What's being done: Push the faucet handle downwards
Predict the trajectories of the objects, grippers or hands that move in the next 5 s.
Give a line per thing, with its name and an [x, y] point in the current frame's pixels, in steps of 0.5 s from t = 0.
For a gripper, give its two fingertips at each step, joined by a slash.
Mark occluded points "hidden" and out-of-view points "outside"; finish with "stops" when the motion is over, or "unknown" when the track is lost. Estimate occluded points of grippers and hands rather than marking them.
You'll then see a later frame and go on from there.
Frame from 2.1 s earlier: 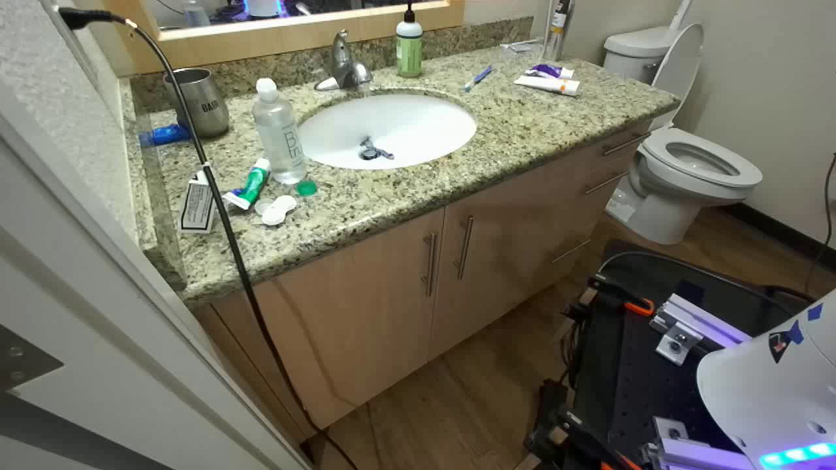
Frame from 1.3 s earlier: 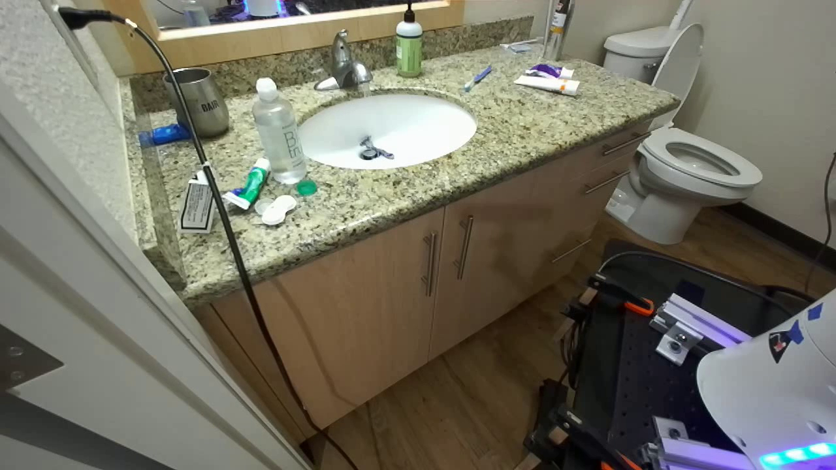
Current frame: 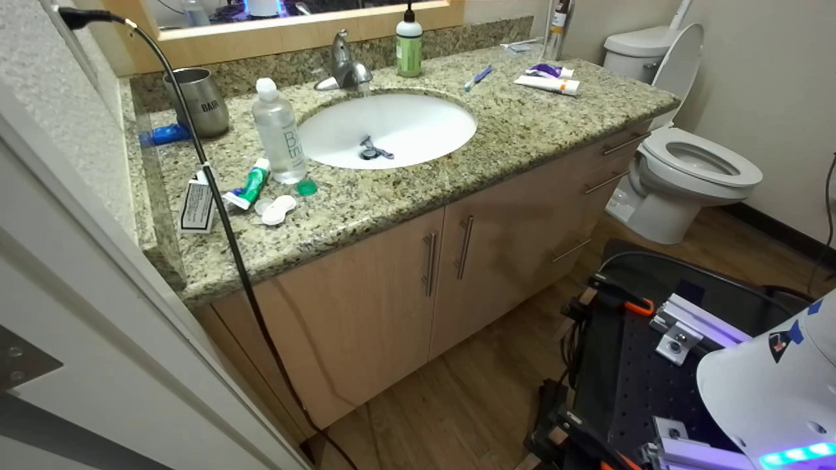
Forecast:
gripper: outside outside outside/[358, 1] [395, 16]/[354, 15] [384, 30]/[345, 25] [407, 41]/[368, 41] [391, 24]/[352, 19] [372, 4]/outside [376, 18]/[336, 8] [385, 31]/[346, 24] [383, 27]/[344, 19]

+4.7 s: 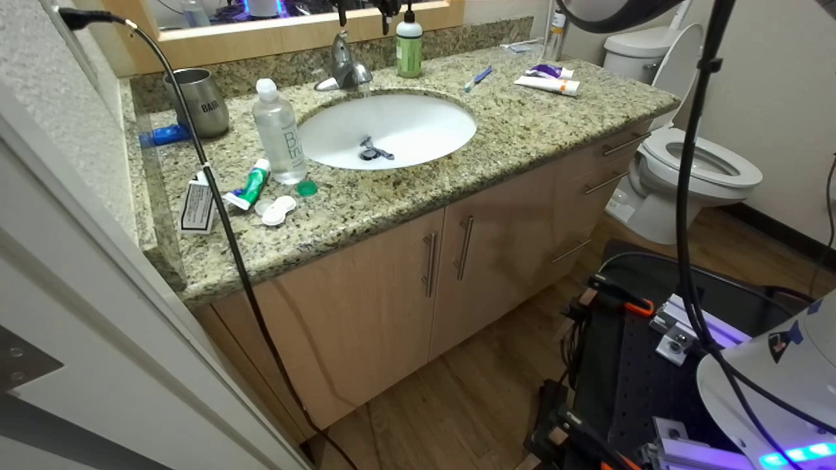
gripper: [385, 31]/[346, 24] [384, 28]/[346, 19] [385, 35]/[348, 26] [400, 47]/[364, 42] [386, 38]/[349, 30] [377, 15]/[339, 4] [395, 46]/[360, 41] [381, 33]/[344, 23] [381, 28]/[344, 18] [365, 7]/outside [369, 22]/[332, 10]

